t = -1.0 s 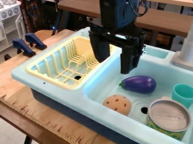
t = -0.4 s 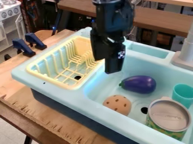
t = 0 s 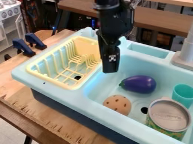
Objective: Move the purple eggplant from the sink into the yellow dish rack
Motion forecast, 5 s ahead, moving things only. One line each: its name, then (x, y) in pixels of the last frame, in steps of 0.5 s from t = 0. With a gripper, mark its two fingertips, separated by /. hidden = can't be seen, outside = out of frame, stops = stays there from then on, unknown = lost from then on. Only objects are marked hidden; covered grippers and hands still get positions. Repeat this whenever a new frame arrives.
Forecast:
purple eggplant: (139, 84) (139, 84) (139, 84) (140, 85) (142, 85) (150, 78) (134, 68) (90, 55) (61, 59) (48, 59) (58, 58)
black robot gripper: (110, 72)/(110, 58) (123, 77)/(121, 63) (132, 85)/(131, 70) (139, 92)/(137, 78) (143, 95)/(141, 83) (150, 89)/(148, 76) (133, 80)/(132, 67) (88, 68)/(89, 56) (61, 72)/(62, 59) (50, 70)/(48, 58) (61, 66)/(56, 58)

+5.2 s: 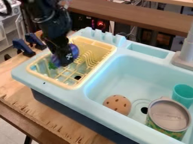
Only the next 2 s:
purple eggplant: (64, 57) (75, 65) (80, 72) (77, 77) (76, 77)
black robot gripper: (68, 64)/(61, 57) (79, 72)/(70, 65) (83, 78)/(73, 71) (80, 81)/(68, 74) (77, 84)/(65, 73)

